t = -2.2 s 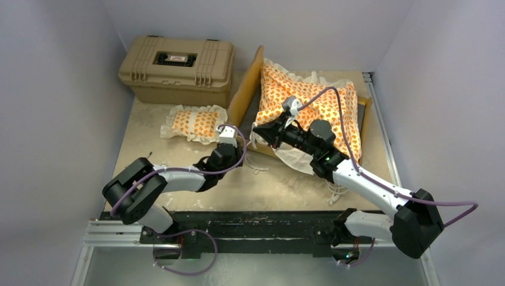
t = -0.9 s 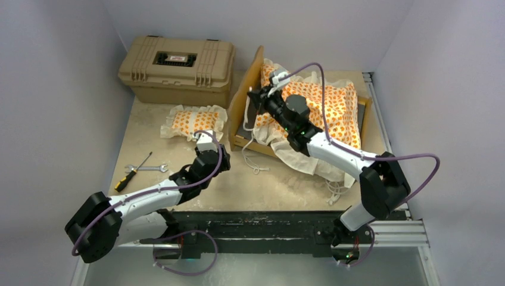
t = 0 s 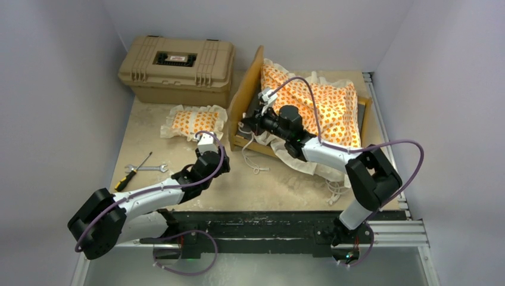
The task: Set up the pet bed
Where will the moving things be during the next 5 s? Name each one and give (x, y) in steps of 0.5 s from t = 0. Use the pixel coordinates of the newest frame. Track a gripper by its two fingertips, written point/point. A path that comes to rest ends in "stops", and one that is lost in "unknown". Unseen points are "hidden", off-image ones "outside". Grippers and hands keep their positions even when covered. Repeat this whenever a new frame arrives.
robot's right gripper: (242, 119)/(242, 119) (243, 123)/(243, 123) (248, 125)/(248, 125) (248, 110)/(248, 110) (248, 111)/(248, 111) (247, 118)/(247, 118) (245, 122)/(245, 122) (247, 122)/(247, 122) (257, 119)/(257, 119) (260, 117)/(260, 117) (258, 115)/(258, 115)

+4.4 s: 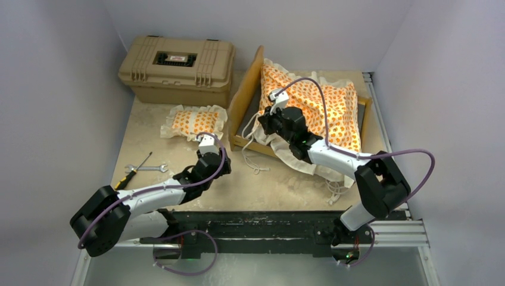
robot's left gripper: (217, 160)/(229, 159) (217, 161)/(229, 160) (217, 160)/(229, 160) (217, 160)/(229, 160) (217, 160)/(229, 159) (217, 160)/(229, 159) (219, 159)/(231, 159) (220, 159)/(232, 159) (232, 158)/(243, 158) (235, 154)/(244, 154) (214, 149)/(224, 146)
robot's right gripper: (259, 117)/(259, 117) (259, 115)/(259, 115) (251, 119)/(251, 119) (249, 124)/(249, 124) (244, 130)/(244, 130) (248, 133)/(248, 133) (247, 128)/(255, 123) (246, 138)/(252, 134) (258, 150)/(264, 146) (259, 150)/(265, 147) (252, 158)/(258, 154)

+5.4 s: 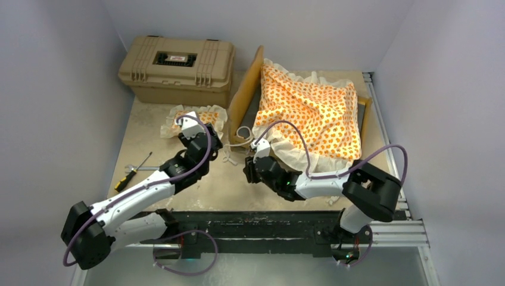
robot's left gripper: (200, 137)/(215, 132) (190, 140)/(207, 136) (188, 141)/(204, 138) (186, 141)/(203, 137) (186, 140)/(203, 137) (189, 141)/(205, 138) (192, 142)/(208, 140) (198, 148)/(214, 146) (211, 159)/(226, 158) (215, 159)/(229, 156) (223, 156)/(224, 156)
robot's right gripper: (244, 168)/(251, 166) (242, 159)/(249, 159) (243, 153)/(250, 154) (247, 150)/(247, 150) (239, 151)/(239, 151) (230, 168)/(230, 168) (241, 193)/(242, 192) (240, 165)/(252, 158) (250, 158)/(264, 154) (259, 153)/(273, 150) (260, 150)/(273, 147)

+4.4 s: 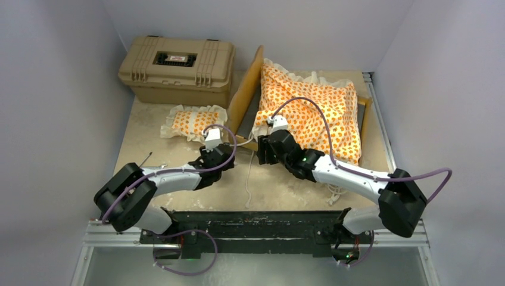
robot's left gripper: (215, 159)/(228, 157) (222, 156)/(224, 156) (221, 168)/(222, 168) (227, 191)/(230, 191) (231, 170)/(241, 172) (232, 170)/(241, 172) (235, 174)/(236, 174) (230, 188)/(231, 189) (225, 183)/(229, 184) (219, 172)/(224, 172) (217, 170)/(222, 171)
robot's right gripper: (258, 153)/(271, 150) (260, 150)/(274, 147) (259, 151)/(272, 148) (255, 151)/(268, 147) (256, 156)/(269, 151) (260, 159)/(273, 154) (260, 159)/(273, 155) (255, 172)/(266, 166) (246, 187)/(254, 180) (247, 194)/(250, 192) (238, 184)/(238, 184)

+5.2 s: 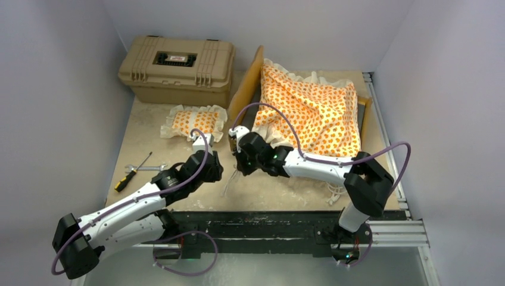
robot's left gripper: (217, 168)/(222, 168) (215, 168)/(220, 168) (216, 169)/(221, 169) (219, 170)/(224, 169) (222, 167)/(227, 166) (222, 166)/(227, 165) (227, 161)/(233, 160) (231, 158)/(237, 157) (237, 154)/(244, 152) (239, 155)/(247, 154) (243, 152)/(247, 151)
robot's right gripper: (238, 168)/(238, 168) (236, 162)/(236, 162) (237, 152)/(237, 152) (230, 149)/(240, 145) (232, 152)/(247, 147) (246, 153)/(263, 148) (249, 155)/(266, 150) (249, 154)/(270, 148) (251, 152)/(273, 147) (252, 153)/(273, 147) (258, 152)/(280, 148)

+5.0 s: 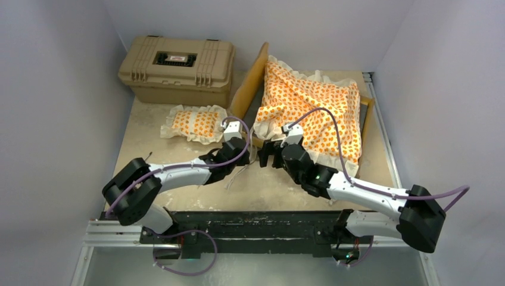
robot's left gripper: (243, 153)/(248, 152) (247, 156)/(255, 156) (247, 156)/(256, 156) (247, 156)/(256, 156) (252, 154)/(255, 154) (249, 151)/(250, 151) (260, 155)/(261, 155) (261, 154)/(262, 155) (262, 151)/(263, 152) (261, 152)/(262, 153) (245, 150)/(255, 156)
robot's right gripper: (259, 151)/(281, 148) (269, 146)/(291, 146) (270, 145)/(292, 146) (272, 146)/(294, 147) (272, 146)/(294, 147) (262, 153)/(282, 150) (262, 141)/(272, 142) (262, 145)/(268, 146) (260, 147)/(265, 148) (260, 148)/(260, 148) (260, 147)/(260, 147)

